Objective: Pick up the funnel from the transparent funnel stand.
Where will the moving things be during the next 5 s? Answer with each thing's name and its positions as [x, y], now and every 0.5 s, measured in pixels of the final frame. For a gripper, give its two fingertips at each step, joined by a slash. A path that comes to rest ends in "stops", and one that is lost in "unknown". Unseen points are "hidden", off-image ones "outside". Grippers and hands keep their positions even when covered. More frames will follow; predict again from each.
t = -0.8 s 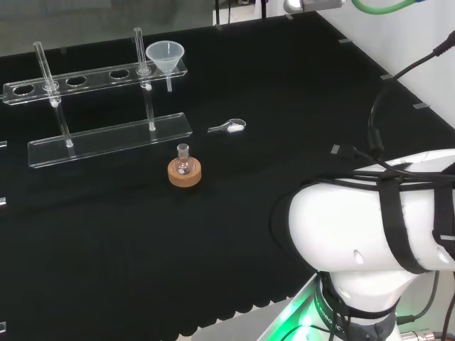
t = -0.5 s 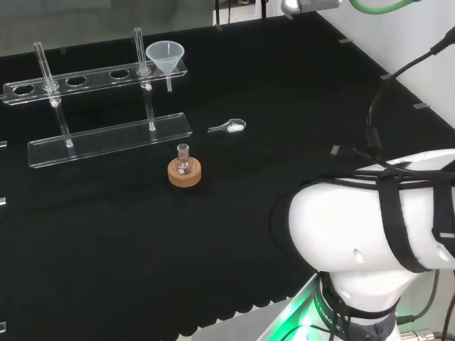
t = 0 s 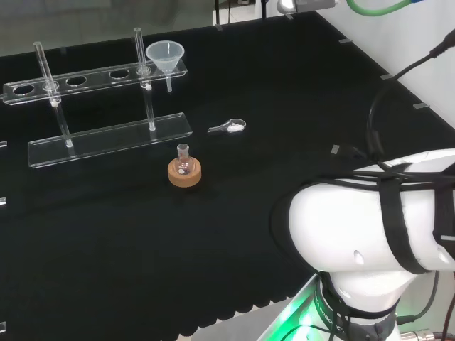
robot gripper: outside outside outside outside [172, 22]/[176, 4] [158, 40]/[162, 16] [151, 59]/[155, 31] [152, 64]/[155, 35] [153, 68]/[156, 39] [154, 71]/[157, 42] [156, 72]/[159, 46]

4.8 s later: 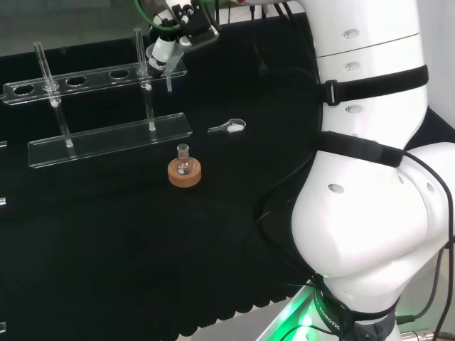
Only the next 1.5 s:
translucent plastic funnel: [166, 59] [166, 60] [166, 60] [161, 36]
robot gripper: [154, 72]/[157, 44] [159, 72]/[161, 50] [163, 72]/[164, 56] [155, 52]/[157, 34]

